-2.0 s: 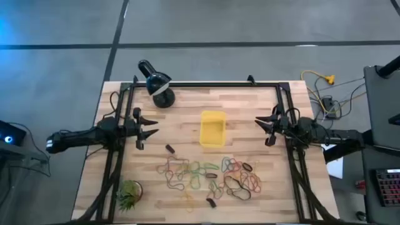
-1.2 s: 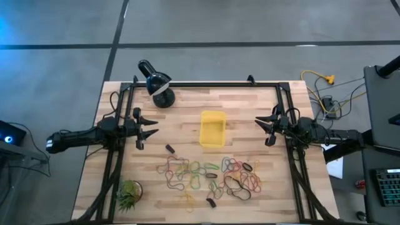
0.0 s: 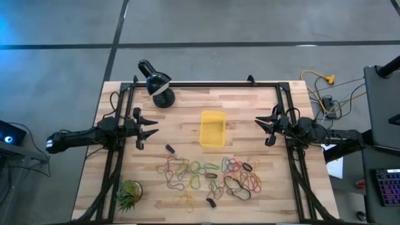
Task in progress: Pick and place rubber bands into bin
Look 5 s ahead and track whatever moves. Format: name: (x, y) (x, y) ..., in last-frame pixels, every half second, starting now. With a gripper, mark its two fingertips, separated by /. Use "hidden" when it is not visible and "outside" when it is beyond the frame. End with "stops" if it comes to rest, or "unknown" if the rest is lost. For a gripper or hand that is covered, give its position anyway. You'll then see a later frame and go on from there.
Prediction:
robot's left gripper: (159, 124)/(159, 130) (159, 124)/(159, 130) (159, 124)/(159, 130) (159, 124)/(159, 130) (159, 126)/(159, 132) (161, 131)/(160, 137) (163, 129)/(162, 135) (175, 142)/(174, 148) (174, 145)/(173, 151) (173, 147)/(172, 152) (172, 147)/(170, 152)
robot's right gripper: (255, 120)/(255, 118) (254, 123)/(254, 121) (252, 133)/(251, 131) (252, 133)/(251, 131) (252, 133)/(251, 131) (252, 133)/(252, 131) (252, 132)/(252, 130) (251, 133)/(251, 131) stops

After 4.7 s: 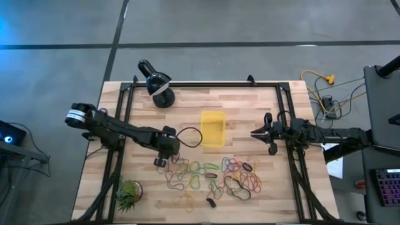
thick black rubber band: hidden hidden hidden (205, 134) (211, 130) (213, 129) (215, 131) (219, 135) stops
robot's left gripper: (172, 147)/(171, 152) (172, 146)/(171, 149) (178, 144)/(178, 144) (204, 133)/(204, 133) (212, 127)/(212, 127) (212, 122)/(212, 125) (209, 124)/(210, 128) (212, 125)/(212, 129) (198, 153)/(197, 158) (190, 160)/(189, 165) (186, 162)/(185, 166)
robot's right gripper: (251, 135)/(250, 133) (251, 135)/(250, 133) (251, 135)/(250, 133) (250, 135)/(250, 133) (251, 134)/(250, 132) (251, 134)/(250, 132) (251, 135)/(250, 132) (250, 136)/(250, 134) (251, 147)/(250, 145) (246, 151)/(245, 149) (241, 162)/(241, 160)

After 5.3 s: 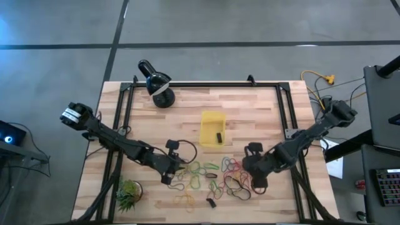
black oval rubber band: hidden hidden hidden hidden hidden hidden hidden (224, 135) (220, 132) (216, 128) (214, 126)
robot's right gripper: (247, 168)/(247, 166) (249, 165)/(249, 163) (248, 166)/(248, 164) (248, 165)/(248, 163) (248, 165)/(248, 165) (239, 160)/(239, 160) (234, 150)/(234, 150) (220, 127)/(220, 127) (215, 126)/(215, 125) (213, 126)/(214, 122) (221, 139)/(221, 134)

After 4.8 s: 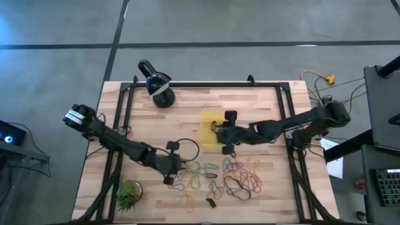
robot's left gripper: (186, 164)/(186, 167) (195, 171)/(193, 174) (195, 170)/(194, 173) (194, 170)/(194, 170) (196, 168)/(196, 168) (192, 172)/(192, 172) stops
robot's right gripper: (216, 132)/(216, 127) (227, 146)/(227, 142) (229, 148)/(229, 144) stops

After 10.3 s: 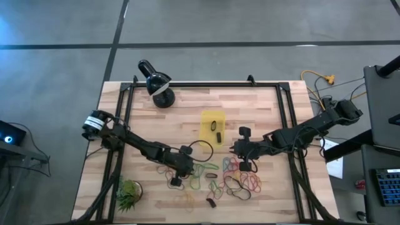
green rubber band: (198, 169) (198, 169) (198, 169) (198, 169) (202, 160) (207, 140) (208, 132) (207, 133) stops
robot's left gripper: (194, 170)/(193, 173) (194, 170)/(193, 173) (194, 171)/(194, 172) (196, 171)/(196, 171) (200, 162)/(200, 162) (207, 136)/(207, 136) (210, 130)/(210, 131) (210, 130)/(210, 134) (208, 140)/(208, 145) (207, 142)/(207, 146) (206, 143)/(206, 148)
robot's right gripper: (230, 151)/(230, 149) (230, 151)/(230, 149) (230, 152)/(230, 150) (232, 152)/(232, 150) (232, 152)/(232, 150) (231, 152)/(231, 150) (231, 152)/(231, 150) (231, 152)/(231, 150) (231, 164)/(230, 162) (226, 168)/(226, 166) (223, 167)/(223, 165)

